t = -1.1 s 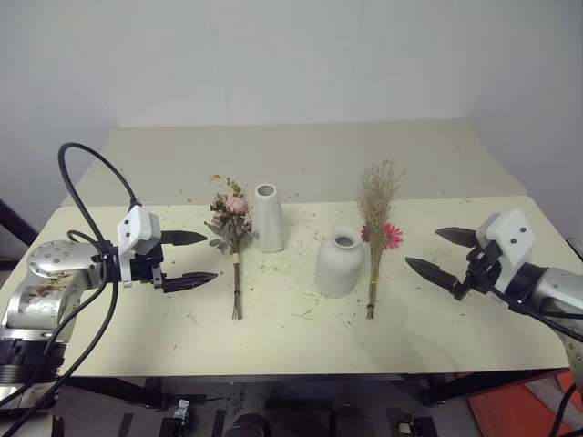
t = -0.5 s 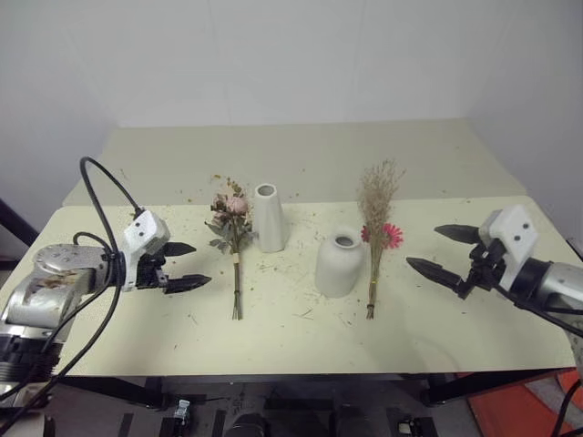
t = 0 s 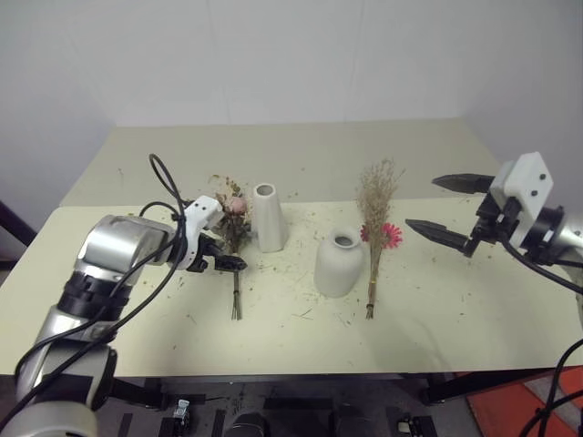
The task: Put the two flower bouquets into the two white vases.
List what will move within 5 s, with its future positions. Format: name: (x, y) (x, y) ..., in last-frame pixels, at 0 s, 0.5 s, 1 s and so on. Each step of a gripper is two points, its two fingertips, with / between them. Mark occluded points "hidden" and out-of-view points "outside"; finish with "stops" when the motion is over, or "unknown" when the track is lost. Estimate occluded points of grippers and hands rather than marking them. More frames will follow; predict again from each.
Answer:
pink rose bouquet: (232, 231) (232, 231) (233, 228) (205, 130) (224, 67) (258, 45) (271, 46) (274, 62) (275, 94) (260, 123) (254, 125)
left gripper: (231, 248)/(248, 265) (233, 250)/(252, 259) (226, 246)/(231, 249) (203, 175)/(208, 178) (231, 119)/(236, 123) (271, 90)/(276, 93) (283, 92)/(288, 95) (282, 113)/(287, 116) (276, 146)/(285, 152) (246, 178)/(267, 198) (246, 214)/(252, 249)
right gripper: (431, 181)/(404, 220) (404, 177)/(383, 222) (392, 193)/(373, 236) (399, 198)/(383, 235) (402, 202)/(385, 235) (400, 204)/(383, 237) (399, 206)/(380, 237) (399, 209)/(380, 241) (399, 209)/(379, 241) (399, 213)/(379, 245) (403, 228)/(384, 250)

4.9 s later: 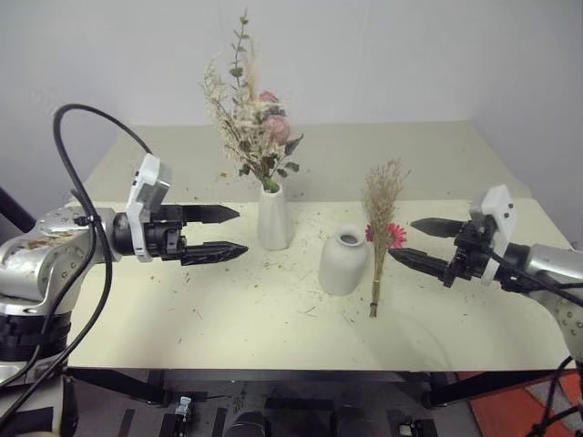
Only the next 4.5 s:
pink rose bouquet: (255, 126) (250, 122) (245, 121) (240, 122) stops
dried grass bouquet with red flowers: (379, 223) (379, 223) (376, 222) (370, 220) (422, 169) (463, 73) (423, 87) (383, 102) (371, 118) (348, 138)
left gripper: (240, 214)/(249, 249) (269, 213)/(267, 253) (269, 214)/(266, 255) (266, 216)/(264, 257) (263, 216)/(261, 256) (262, 214)/(261, 253) (263, 214)/(261, 254) (264, 215)/(262, 254) (260, 209)/(259, 249) (240, 210)/(240, 248)
right gripper: (409, 224)/(387, 250) (379, 244)/(373, 250) (386, 244)/(373, 260) (384, 249)/(379, 256) (409, 210)/(406, 217) (414, 126)/(410, 128) (378, 149)/(373, 152) (341, 172)/(336, 175) (335, 189)/(330, 192) (352, 203)/(331, 215)

